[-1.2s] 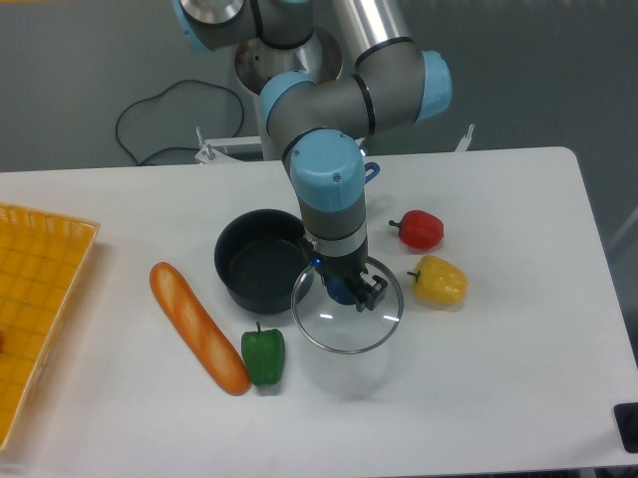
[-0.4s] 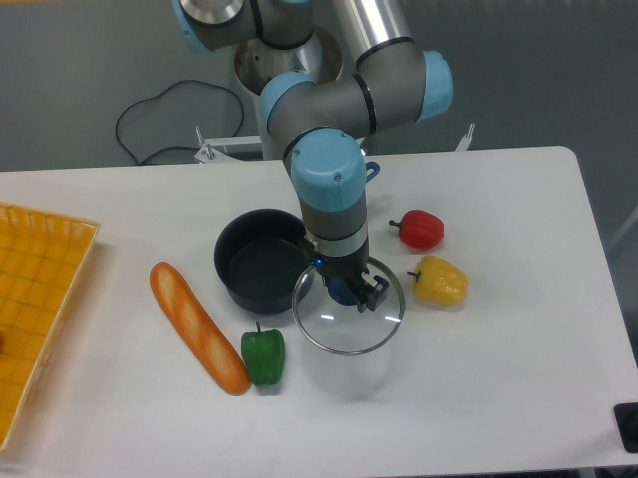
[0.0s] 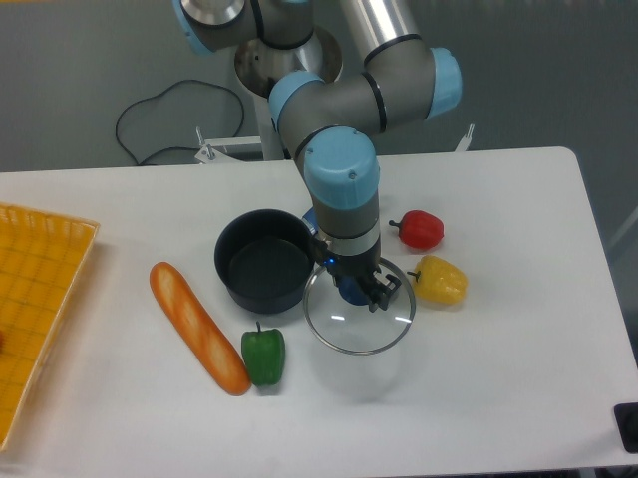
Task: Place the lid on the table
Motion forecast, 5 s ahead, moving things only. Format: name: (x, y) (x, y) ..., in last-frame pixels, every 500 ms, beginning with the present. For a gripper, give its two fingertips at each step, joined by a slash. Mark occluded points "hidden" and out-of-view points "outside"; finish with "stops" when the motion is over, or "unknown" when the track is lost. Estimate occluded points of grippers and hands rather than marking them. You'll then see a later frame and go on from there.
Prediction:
glass lid with blue knob: (359, 306) (371, 316) (370, 323) (369, 329) (367, 334) (364, 336) (361, 337) stops
gripper: (370, 304)/(344, 285) (383, 316)/(357, 297) (387, 322)/(361, 303) (385, 330)/(359, 311) (381, 335)/(356, 316) (377, 337)/(353, 318) stops

